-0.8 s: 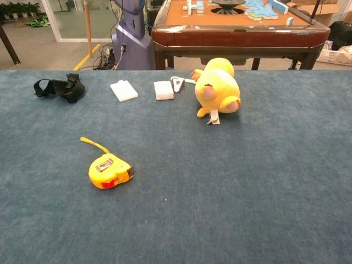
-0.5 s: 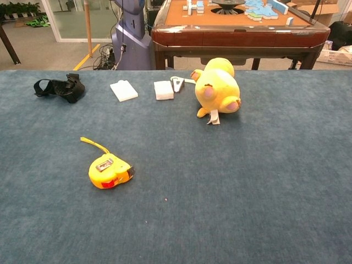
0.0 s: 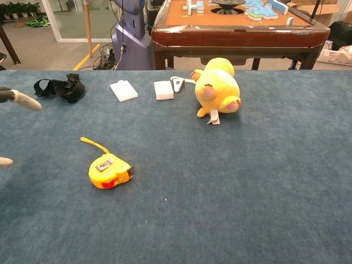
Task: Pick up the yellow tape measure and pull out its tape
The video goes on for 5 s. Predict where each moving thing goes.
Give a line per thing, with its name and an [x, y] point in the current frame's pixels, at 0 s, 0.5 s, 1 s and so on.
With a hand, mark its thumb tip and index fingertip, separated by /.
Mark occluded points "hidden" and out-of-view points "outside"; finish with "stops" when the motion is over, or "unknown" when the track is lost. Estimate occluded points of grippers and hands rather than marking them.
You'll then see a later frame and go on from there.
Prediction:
yellow tape measure: [110, 171] [110, 171] [110, 171] [110, 171] [108, 171] [105, 164] [103, 132] [114, 94] [123, 76] [127, 76] [129, 77]
left robot hand: [12, 162]/[40, 108] [73, 175]/[109, 129] [87, 186]/[121, 150] [92, 188]/[126, 155] [94, 188]/[121, 157] [95, 183]/[116, 152] [96, 151]/[112, 118] [108, 117]/[121, 78] [118, 100]/[128, 60] [123, 99]/[132, 58] [126, 100]/[134, 59]
right robot hand: outside outside outside outside outside outside outside [238, 67]/[227, 46] [176, 72]/[170, 53] [158, 70]/[155, 51] [152, 74]/[149, 55]

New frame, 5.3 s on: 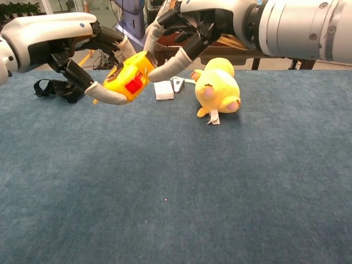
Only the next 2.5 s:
yellow tape measure: [129, 77] [124, 80] [119, 81] [116, 80] [115, 79] [111, 84]
left robot hand: [127, 100]/[135, 60] [120, 103]/[130, 63] [115, 103]/[125, 64] [112, 101]/[122, 63] [111, 100]/[120, 62] [107, 104]/[116, 68]
right robot hand: [149, 77]/[147, 56] [152, 82]/[149, 63] [157, 78]/[158, 65] [164, 66]/[167, 60] [169, 61]/[172, 57] [178, 53]/[179, 48]

